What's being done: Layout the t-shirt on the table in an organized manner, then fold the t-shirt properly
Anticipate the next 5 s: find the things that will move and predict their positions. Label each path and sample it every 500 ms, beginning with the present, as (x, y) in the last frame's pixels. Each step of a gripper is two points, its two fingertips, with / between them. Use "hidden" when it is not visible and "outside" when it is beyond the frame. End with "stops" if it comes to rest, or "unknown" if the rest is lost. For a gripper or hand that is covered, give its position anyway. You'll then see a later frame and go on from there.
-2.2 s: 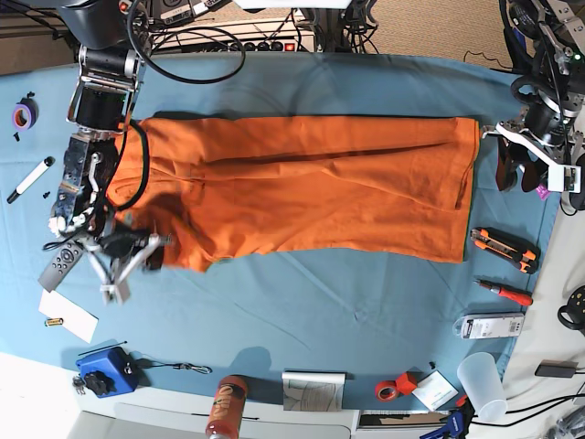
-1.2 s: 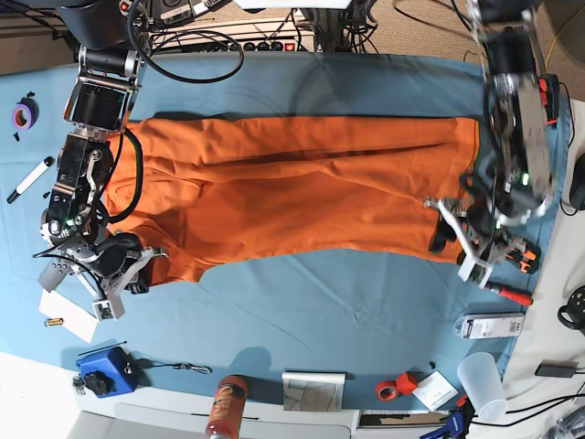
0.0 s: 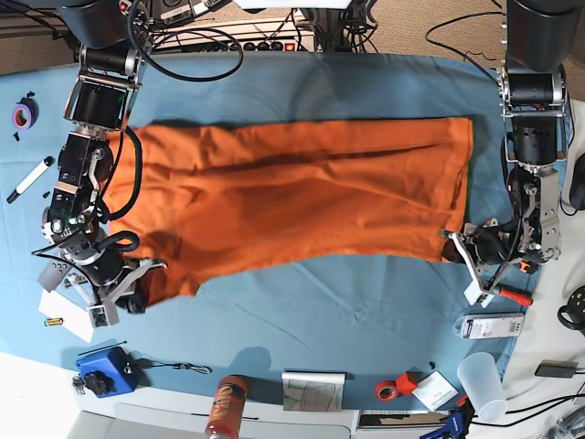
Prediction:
orange t-shirt: (285, 198) (285, 217) (279, 200) (282, 188) (280, 187) (279, 187) (279, 187) (285, 186) (297, 185) (301, 184) (294, 186)
robot's left gripper: (447, 260)/(446, 260) (473, 274)/(472, 274) (473, 226)/(472, 226) (453, 185)/(452, 185) (451, 176)/(450, 176) (458, 176)/(441, 173) (486, 192)/(464, 190) (458, 170)/(437, 172) (438, 169)/(435, 170) (522, 171)/(519, 171) (476, 195)/(473, 194)
robot's right gripper: (145, 300)/(143, 301) (149, 295)/(147, 295) (136, 262)/(134, 262) (132, 207)/(130, 207) (123, 199)/(121, 199) (131, 186)/(122, 187) (131, 186)/(121, 187) (131, 186)/(121, 187) (133, 189)/(123, 189) (146, 203)/(138, 203) (146, 203)/(138, 203)

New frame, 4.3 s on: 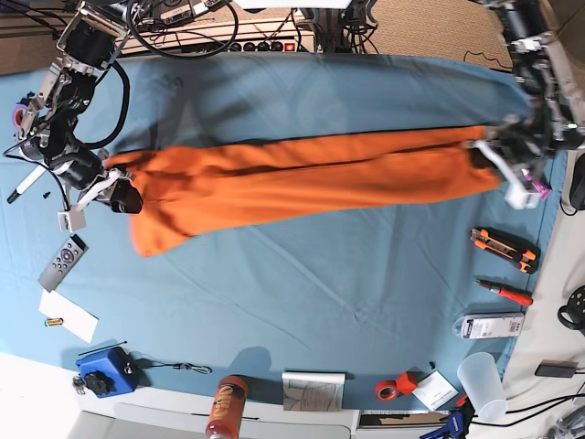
orange t-shirt: (304, 184) (297, 185) (289, 186) (282, 187) (280, 187) (279, 187) (279, 187) (279, 187) (280, 187) (282, 187) (278, 189)
robot's left gripper: (483, 167)/(479, 167) (497, 181)/(494, 181) (402, 183)/(398, 181) (329, 197)/(325, 195) (315, 211)/(287, 191) (393, 205)/(374, 197) (396, 174)/(378, 168) (395, 172)/(377, 166) stops
robot's right gripper: (144, 202)/(136, 202) (146, 203)/(138, 203) (146, 202)/(137, 202) (145, 201)/(137, 201) (145, 201)/(137, 201) (147, 204)/(139, 205) (150, 213)/(142, 214) (154, 207)/(141, 208) (160, 195)/(141, 195) (197, 197)/(181, 195) (209, 192)/(207, 192)

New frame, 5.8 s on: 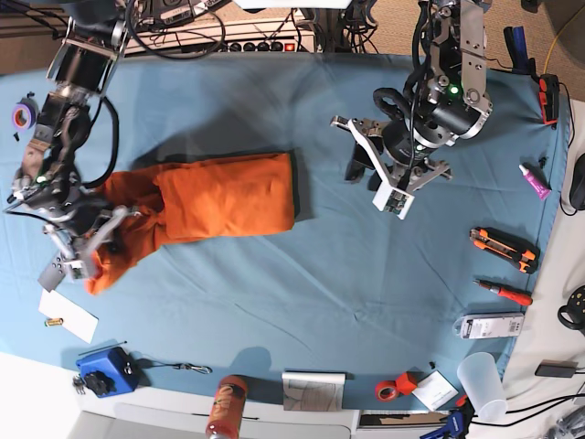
orange t-shirt: (189, 207) (223, 209) (228, 208) (227, 205) (228, 203) (228, 203) (234, 198) (232, 198) stops
robot's left gripper: (370, 191)/(351, 183) (460, 188)/(442, 186) (453, 188)/(434, 186) (452, 187)/(434, 185) (443, 190)/(425, 188) (343, 204)/(341, 203) (281, 211)/(265, 197) (268, 225)/(253, 212) (271, 217)/(255, 204) (312, 221)/(274, 209) (299, 195)/(262, 192)
robot's right gripper: (124, 237)/(121, 238) (203, 229)/(200, 231) (242, 198)/(230, 207) (265, 210)/(250, 222) (227, 249)/(227, 249) (189, 232)/(189, 232) (228, 207)/(227, 207) (228, 218)/(228, 218) (179, 226)/(179, 226) (137, 217)/(137, 217) (134, 210)/(134, 210)

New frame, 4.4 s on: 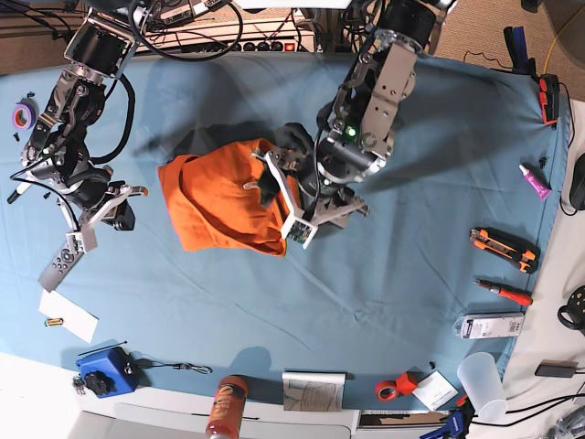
orange t-shirt: (228, 197) (228, 198) (229, 198) (253, 185) (279, 172) (303, 158) (291, 185) (279, 202) (279, 214) stops
robot's left gripper: (303, 228)/(268, 211) (294, 195)/(256, 191) (297, 195)/(264, 195) (276, 188)/(270, 188) (280, 163)/(274, 161) (356, 167)/(350, 164) (331, 223)/(327, 217) (288, 252)/(286, 246) (325, 309)/(323, 307) (377, 267)/(376, 267) (457, 199)/(456, 199)
robot's right gripper: (137, 218)/(136, 218) (134, 211)/(134, 211) (134, 209)/(133, 209) (133, 216)/(133, 216) (127, 221)/(126, 221) (118, 222)/(117, 222) (118, 220)/(117, 220) (119, 216)/(119, 216) (119, 215)/(119, 215) (127, 221)/(127, 221) (153, 205)/(153, 205)

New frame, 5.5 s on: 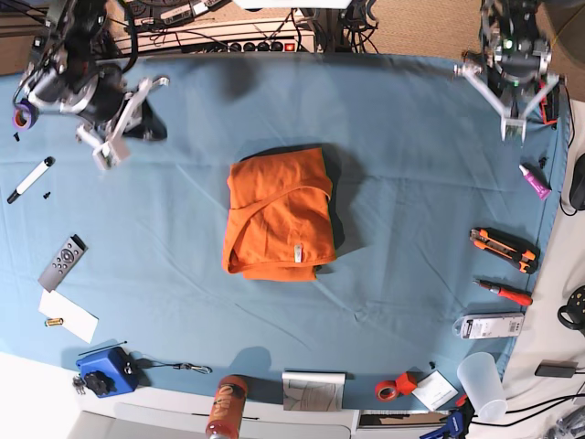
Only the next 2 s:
robot's left gripper: (506, 100)/(506, 100) (498, 17)/(498, 17) outside outside outside
robot's right gripper: (165, 127)/(165, 127) (169, 38)/(168, 39) outside outside outside

